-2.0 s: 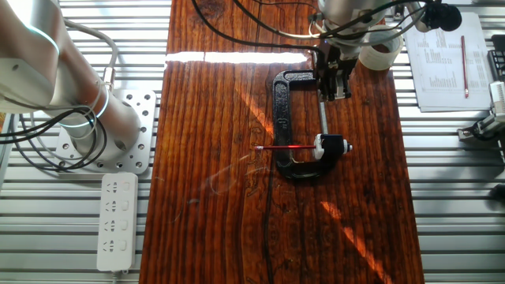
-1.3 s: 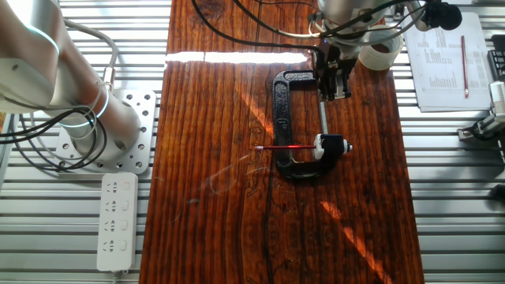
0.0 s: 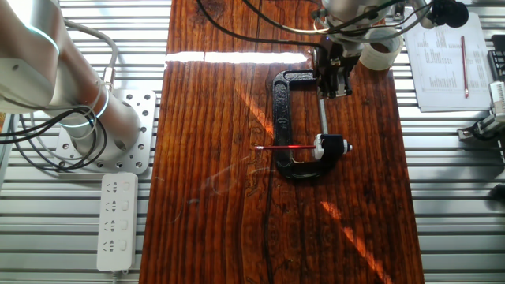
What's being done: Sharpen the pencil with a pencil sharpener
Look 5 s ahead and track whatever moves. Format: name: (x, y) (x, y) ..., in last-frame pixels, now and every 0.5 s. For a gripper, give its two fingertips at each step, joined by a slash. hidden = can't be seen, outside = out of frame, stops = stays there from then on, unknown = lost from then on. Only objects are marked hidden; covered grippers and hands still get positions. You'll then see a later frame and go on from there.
gripper: (322, 96)/(322, 96) (322, 97)/(322, 97) (336, 100)/(336, 100) (356, 102)/(356, 102) (361, 106)/(361, 106) (361, 107)/(361, 107) (361, 109)/(361, 109) (361, 109)/(361, 109) (361, 110)/(361, 110) (363, 118)/(363, 118) (362, 127)/(362, 127)

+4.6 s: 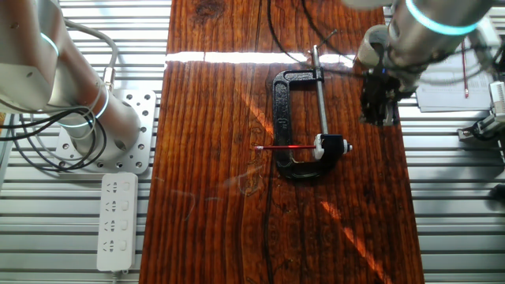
gripper: (363, 123)/(363, 123) (364, 126)/(364, 126) (364, 126)/(364, 126) (365, 130)/(365, 130) (363, 138)/(364, 143) (361, 140)/(362, 148) (362, 142)/(363, 149) (360, 145)/(361, 152) (356, 146)/(358, 153) (356, 144)/(357, 151) (352, 145)/(353, 153)

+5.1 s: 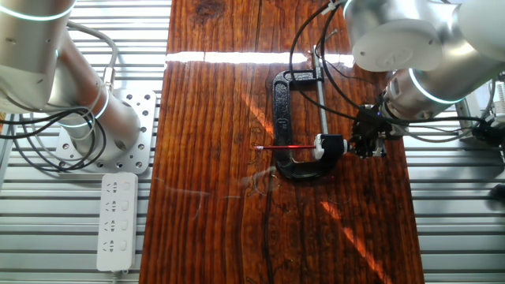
gripper: (352, 145)/(353, 153) (353, 146)/(354, 153) (352, 146)/(353, 154) (351, 147)/(352, 154) (350, 148)/(351, 153) (350, 149)/(350, 152) (350, 152)/(350, 155) (350, 155)/(351, 159) (351, 157)/(351, 160) (351, 159)/(351, 162) (351, 163)/(352, 167)

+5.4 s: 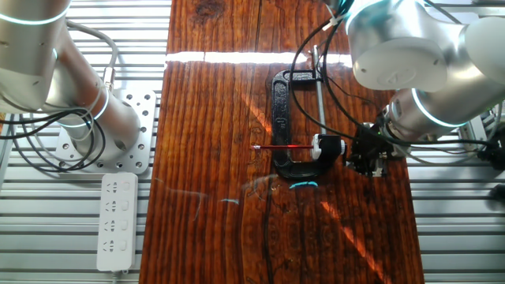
gripper: (351, 164)/(352, 168) (352, 165)/(352, 168) (354, 164)/(355, 168) (355, 163)/(355, 167) (355, 163)/(356, 167) (357, 162)/(357, 165) (358, 160)/(358, 163) (361, 158)/(361, 161) (362, 155)/(362, 158) stops

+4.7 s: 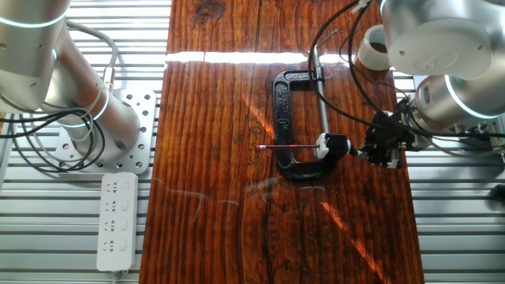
gripper: (363, 153)/(363, 157) (364, 151)/(364, 154) (365, 147)/(365, 150) (365, 144)/(366, 148) (365, 140)/(365, 143) (363, 137)/(363, 141) (358, 136)/(358, 139) (354, 138)/(354, 142) (352, 141)/(352, 144) (351, 144)/(352, 147) (351, 148)/(351, 151)

